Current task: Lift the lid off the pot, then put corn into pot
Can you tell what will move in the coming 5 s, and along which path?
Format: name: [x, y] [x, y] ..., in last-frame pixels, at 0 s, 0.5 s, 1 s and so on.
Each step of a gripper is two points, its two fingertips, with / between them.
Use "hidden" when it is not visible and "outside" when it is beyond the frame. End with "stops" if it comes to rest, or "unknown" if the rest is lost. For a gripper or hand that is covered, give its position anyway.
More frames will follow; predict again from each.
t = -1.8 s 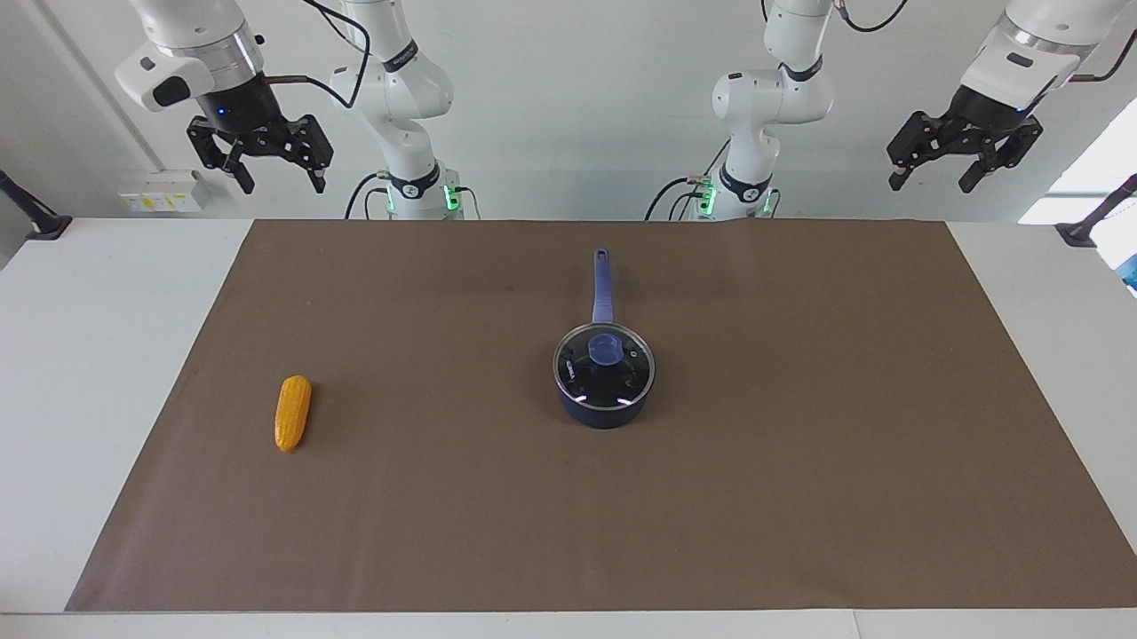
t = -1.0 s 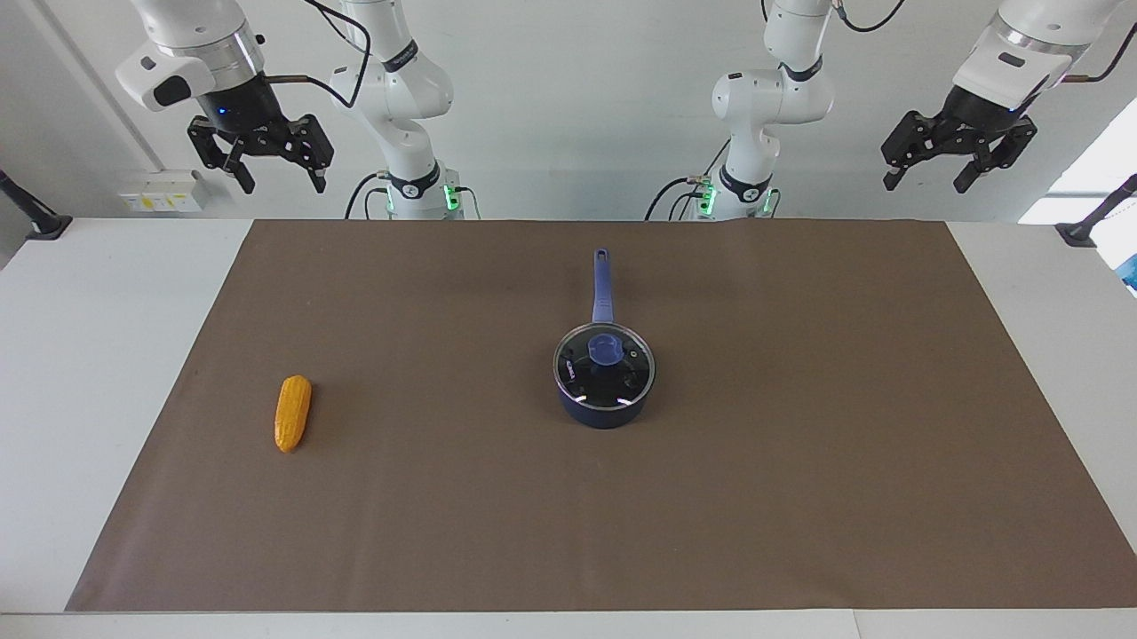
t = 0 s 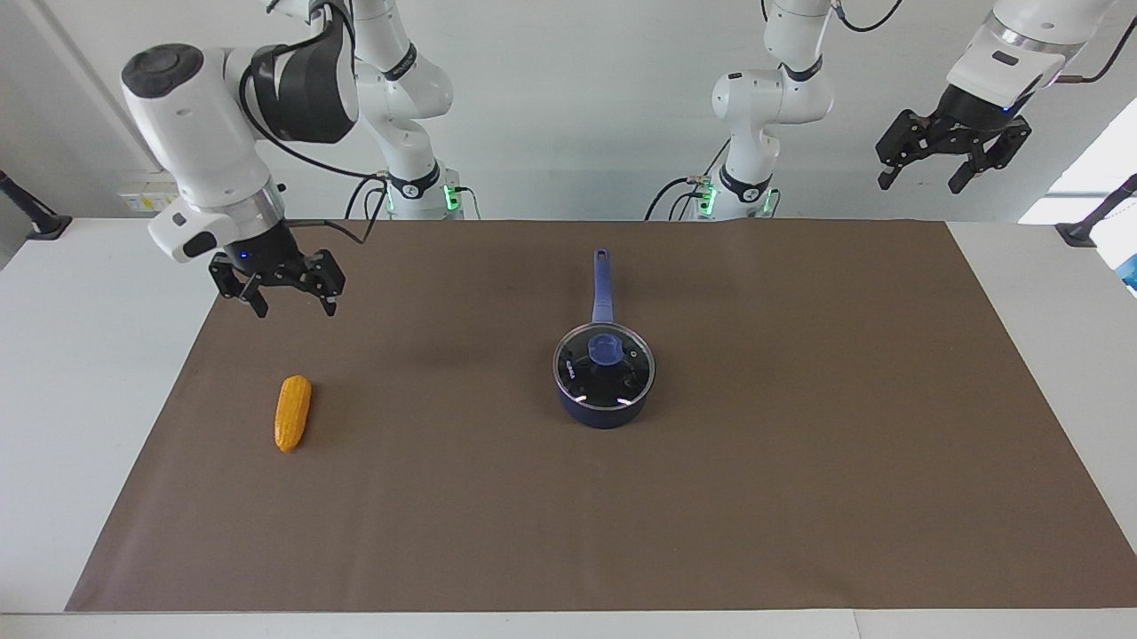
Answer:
yellow corn cob: [293, 412] [293, 412] [293, 412] [289, 416] [286, 414] [267, 357] [271, 318] [281, 298] stops
robot's left gripper: [888, 184]/[955, 187] [875, 188]/[944, 192] [824, 205]/[894, 214] [730, 254]/[796, 264] [649, 302]/[709, 308] [596, 340]/[651, 343] [586, 345]/[641, 348] [580, 349]/[632, 351] [578, 351]/[630, 351] [590, 356]/[623, 356] [590, 355]/[623, 355]
robot's right gripper: [265, 314]/[329, 313] [246, 391]/[303, 390] [257, 415]/[309, 415] [275, 417]/[306, 416] [276, 410]/[299, 408] [257, 350]/[283, 348] [261, 290]/[288, 289] [275, 293]/[302, 292] stops

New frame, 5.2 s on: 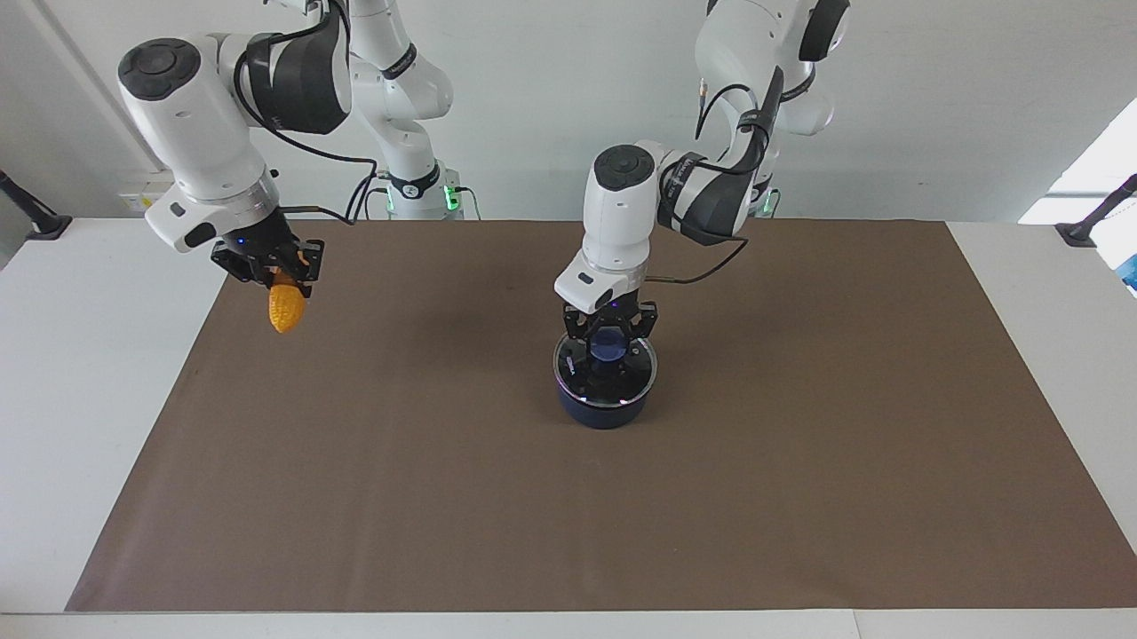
yellow corn cob: [284, 298] [284, 298] [381, 315] [502, 338] [583, 359] [604, 376] [604, 376] [609, 375] [602, 378] [588, 376] [588, 376]
glass lid with blue knob: [606, 362] [622, 357] [754, 398] [850, 425] [883, 436] [875, 445] [865, 437] stops
robot's left gripper: [590, 351]/[624, 350] [627, 348]/[661, 346] [737, 392]/[773, 392] [863, 409]/[900, 415] [876, 421]/[912, 429] [868, 431]/[903, 439] [857, 423]/[891, 432] [853, 423]/[887, 432] [851, 421]/[895, 431] [865, 412]/[923, 422] [881, 350]/[945, 359]
robot's right gripper: [279, 293]/[305, 293] [280, 293]/[306, 293] [365, 310]/[390, 312] [498, 332]/[521, 336] [582, 358]/[605, 362] [595, 375]/[617, 378] [596, 375]/[618, 375] [598, 374]/[621, 374] [590, 371]/[630, 371] [562, 357]/[616, 359] [455, 301]/[515, 306]

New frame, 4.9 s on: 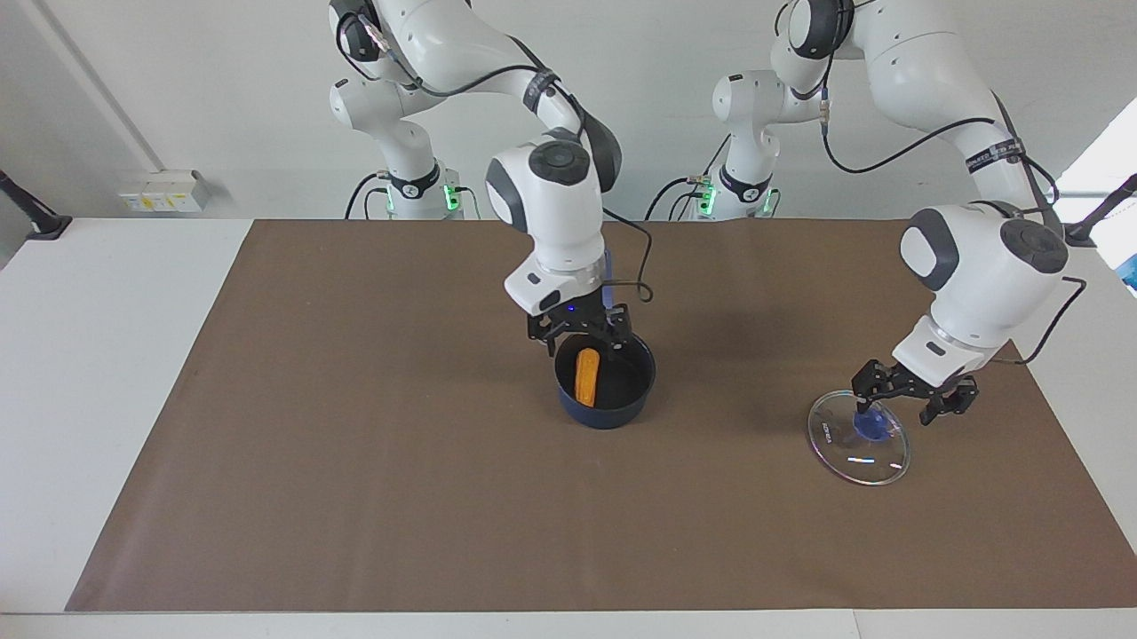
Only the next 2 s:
robot's left gripper: [875, 372]/[938, 382] [864, 295]/[932, 301] [864, 232]/[933, 237] [877, 218]/[947, 222] [878, 219]/[948, 223]
robot's right gripper: [485, 318]/[544, 323] [362, 263]/[426, 267] [295, 205]/[360, 209] [266, 192]/[330, 198] [262, 193]/[327, 198]

